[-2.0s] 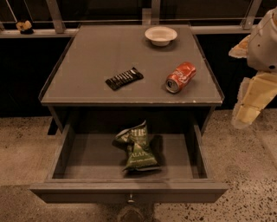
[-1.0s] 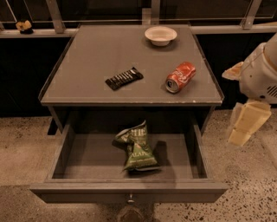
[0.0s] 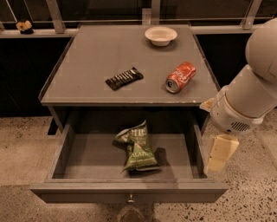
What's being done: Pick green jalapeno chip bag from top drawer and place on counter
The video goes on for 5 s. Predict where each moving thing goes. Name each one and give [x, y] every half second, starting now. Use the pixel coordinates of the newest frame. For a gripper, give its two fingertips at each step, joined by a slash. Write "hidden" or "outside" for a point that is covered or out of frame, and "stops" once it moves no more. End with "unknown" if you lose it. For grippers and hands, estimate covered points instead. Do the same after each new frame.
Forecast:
robot gripper: [212, 174]/[200, 106] [206, 175]/[200, 109] [188, 178]/[187, 117] [177, 179]/[180, 119] [170, 176]/[173, 119] [163, 170]/[171, 119] [152, 166]/[171, 122] [146, 161]/[168, 125] [144, 160]/[165, 126] [135, 162]/[157, 129] [126, 165]/[149, 132]

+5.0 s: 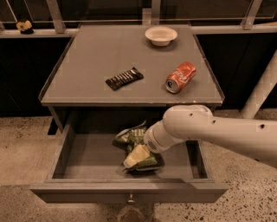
green jalapeno chip bag: [138, 148] [138, 148] [138, 148] [136, 148] [135, 148] [134, 148] [134, 148] [134, 148] [137, 143] [138, 136] [140, 130]
robot gripper: [126, 165]/[149, 132] [123, 170]/[147, 137] [124, 169]/[144, 140] [126, 166]/[141, 143] [128, 162]/[138, 146] [129, 159]/[136, 147] [129, 158]/[134, 148] [130, 157]/[134, 147] [132, 153]/[136, 142] [132, 145]/[136, 134] [133, 138]/[137, 127]

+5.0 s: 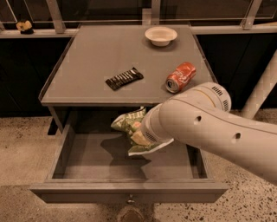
green jalapeno chip bag: [140, 130] [140, 129] [140, 131] [137, 125] [134, 120] [122, 96] [118, 88] [116, 77] [106, 61] [105, 51] [106, 39]
robot gripper: [133, 138]/[137, 127] [133, 136]/[138, 125] [135, 139]/[139, 128] [133, 134]/[137, 124] [132, 130]/[136, 119] [120, 107]/[123, 96] [116, 99]/[119, 88] [113, 88]/[116, 77] [105, 69]/[107, 59] [103, 59]/[106, 49] [105, 49]/[108, 39]

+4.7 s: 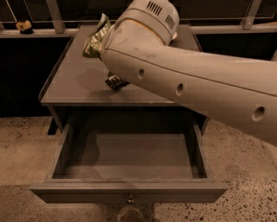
green jalapeno chip bag: [105, 47] [107, 36] [108, 26] [103, 30] [101, 32] [100, 31] [97, 27] [96, 24] [96, 37] [96, 48] [92, 53]
robot gripper: [103, 55]/[106, 46] [106, 46]/[109, 36] [108, 37]/[111, 26] [104, 41]/[106, 30] [102, 43]/[105, 32] [101, 41]/[103, 31] [99, 37]/[100, 27] [98, 32]/[98, 22] [99, 44]/[98, 34] [99, 53]/[97, 44] [96, 58]/[93, 48]

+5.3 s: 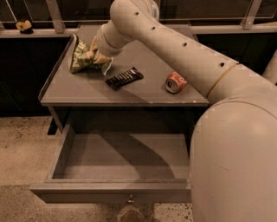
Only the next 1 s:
robot gripper: [94, 61]/[91, 52] [94, 63]/[91, 50] [95, 69]/[89, 46]

